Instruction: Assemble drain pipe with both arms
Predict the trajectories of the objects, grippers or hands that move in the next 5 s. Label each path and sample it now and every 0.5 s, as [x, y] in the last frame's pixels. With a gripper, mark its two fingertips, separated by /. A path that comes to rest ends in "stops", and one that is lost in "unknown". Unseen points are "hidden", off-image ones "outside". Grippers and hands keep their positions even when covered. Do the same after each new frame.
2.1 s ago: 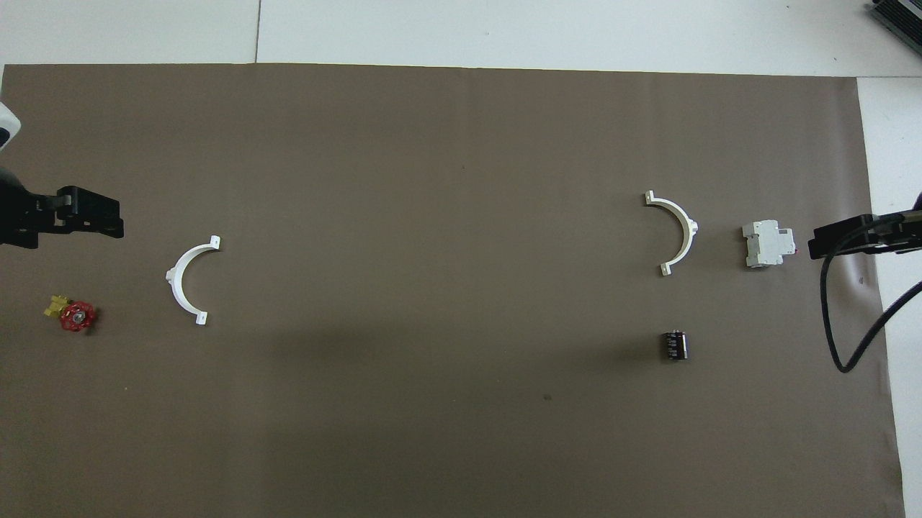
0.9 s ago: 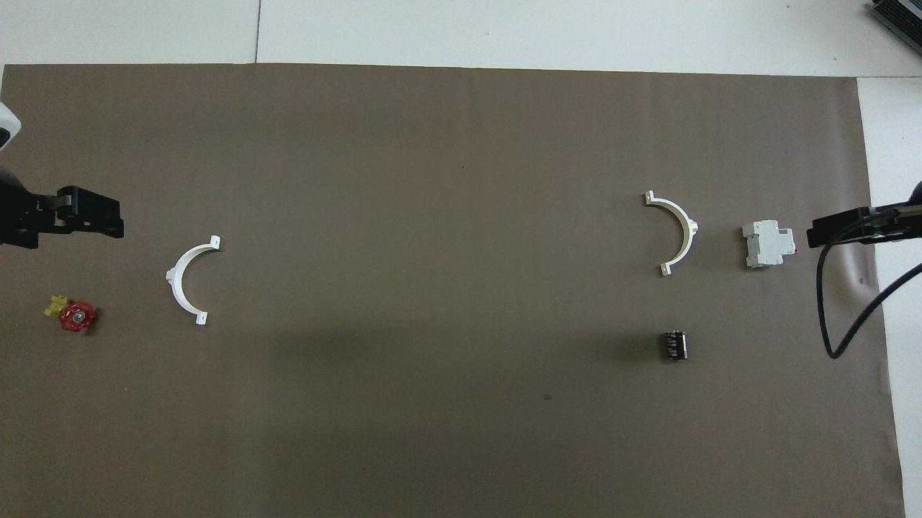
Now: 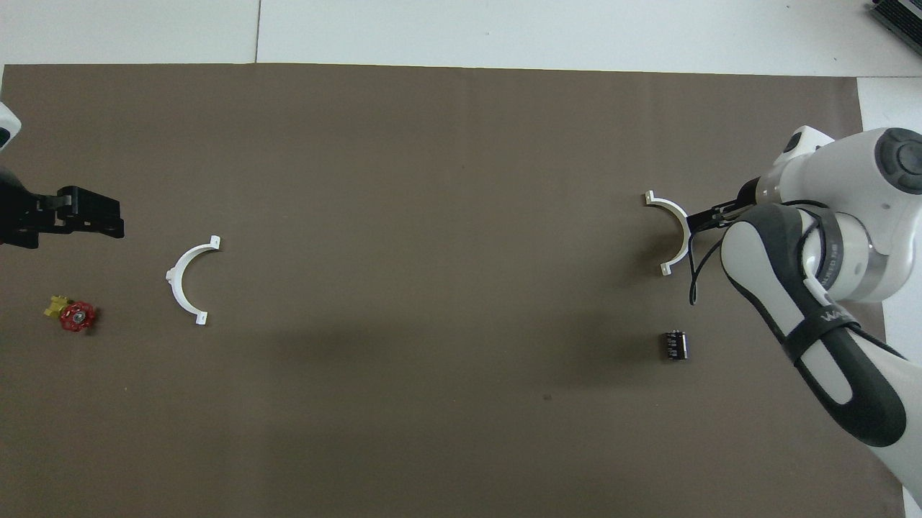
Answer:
white half-ring pipe clamp: [673, 232] [673, 232] [669, 237] [614, 241] [519, 247] [468, 259] [462, 267] [465, 270] [470, 273] stops
robot's right gripper: [726, 214]/[680, 228] [712, 223]/[672, 238] [695, 227]/[684, 231] [664, 217]/[654, 218] [549, 251]/[538, 250] [491, 268]/[480, 267] [487, 270]/[476, 269] [492, 274]/[481, 274] [494, 275]/[483, 275] [496, 276]/[485, 276] [504, 275]/[478, 275]

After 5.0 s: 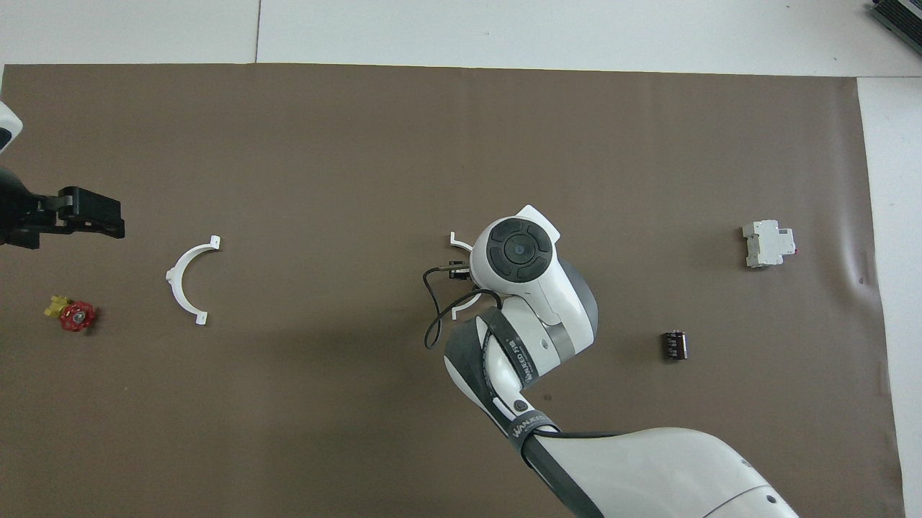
white half-ring pipe clamp: [192, 279] [192, 279] [192, 279] [192, 279] [192, 279] [192, 279] [192, 279] [192, 279] [205, 273] [229, 265] [301, 267]
robot's left gripper: [110, 226]/[28, 236] [124, 226]/[47, 237] [130, 246]/[61, 260] [169, 266]/[112, 286] [185, 262]/[134, 282] [203, 265]/[155, 282] [190, 271]/[139, 278] [188, 272]/[139, 277] [178, 272]/[165, 274] [211, 265]/[200, 269] [286, 268]/[275, 272]
robot's right gripper: [505, 274]/[476, 274] [570, 232]/[515, 224] [727, 206]/[663, 202] [820, 249]/[750, 248] [859, 253]/[789, 256] [887, 249]/[810, 255] [898, 254]/[820, 259] [908, 255]/[828, 260] stops

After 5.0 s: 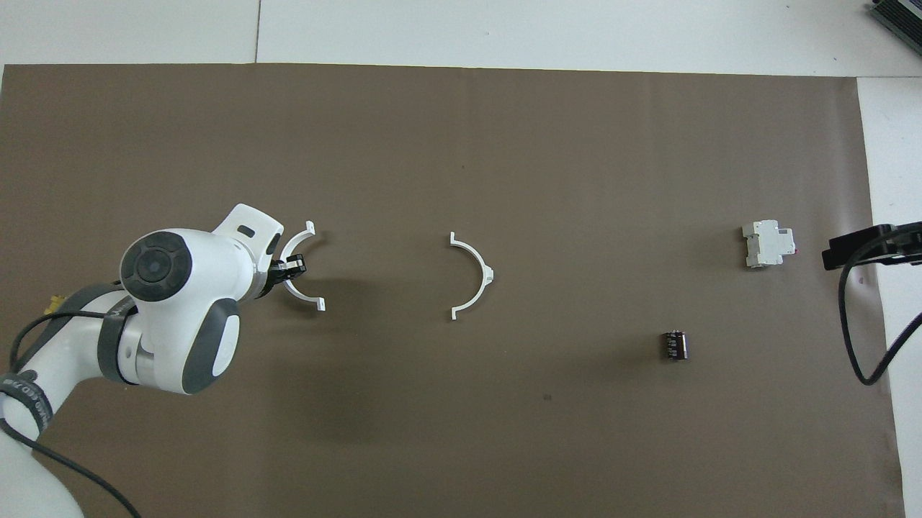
white half-ring pipe clamp: [298, 266] [358, 273] [401, 275] [418, 276] [422, 278] stops
robot's left gripper: [281, 268]/[270, 271] [342, 273]/[331, 275] [385, 278]/[374, 281] [406, 278]/[396, 281] [413, 278]/[402, 280] stops

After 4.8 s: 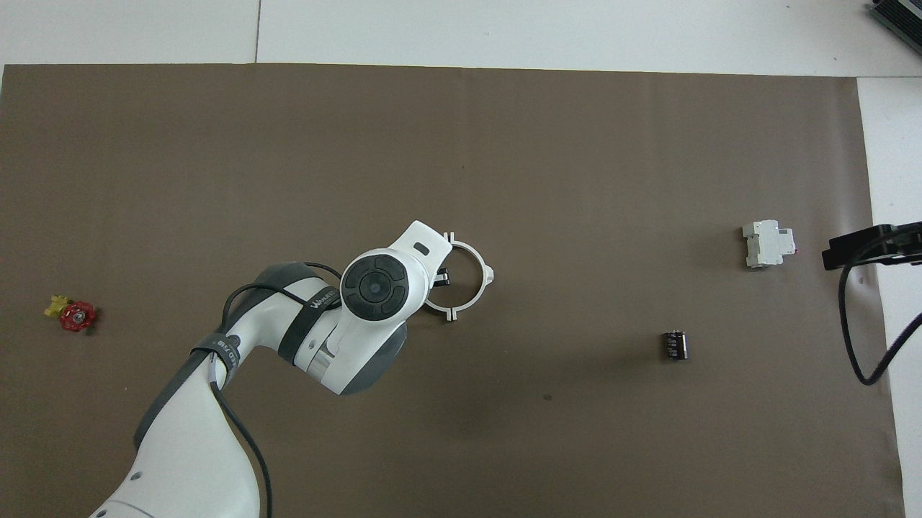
robot's left gripper: [417, 275]/[406, 277] [411, 276]/[400, 278] [410, 273]/[399, 276] [413, 274]/[402, 276] [414, 272]/[403, 274] [414, 272]/[403, 274] [415, 272]/[404, 274] [417, 271]/[406, 273] [417, 271]/[406, 273] [424, 269]/[399, 274] [436, 267]/[387, 277]

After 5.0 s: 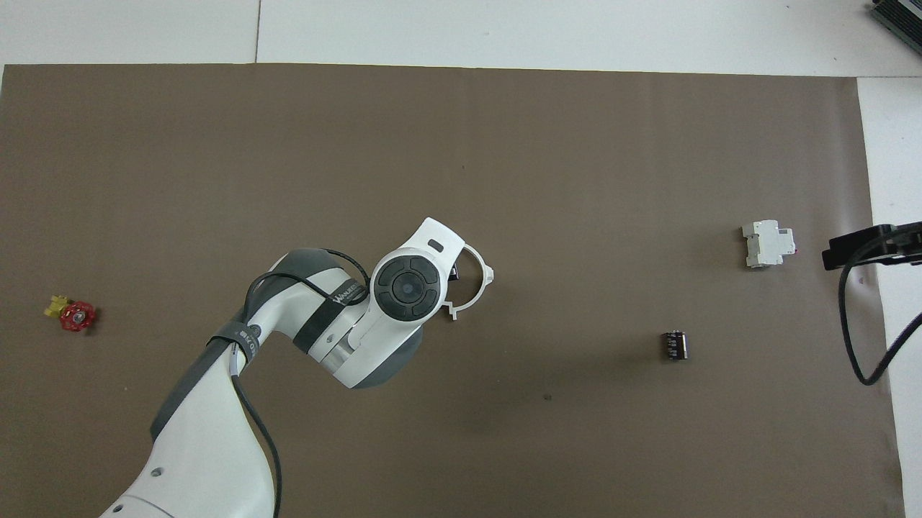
robot's left gripper: [436, 267]/[387, 277] [431, 269]/[382, 279] [416, 257]/[364, 270] [359, 239]/[301, 260] [258, 221]/[193, 236] [152, 229]/[80, 235] [141, 237]/[73, 242] [129, 261]/[56, 266] [87, 256]/[5, 264] [80, 261]/outside [89, 249]/[6, 256]

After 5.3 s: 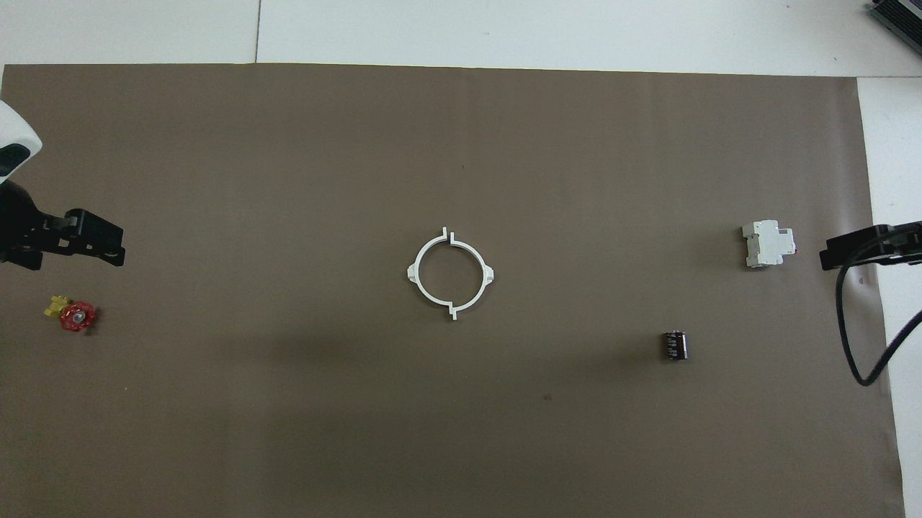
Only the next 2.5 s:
robot's left gripper: [111, 254]/[31, 259] [109, 254]/[31, 259] [103, 243]/[24, 249] [93, 221]/[14, 227] [93, 220]/[14, 227] [101, 220]/[23, 226]

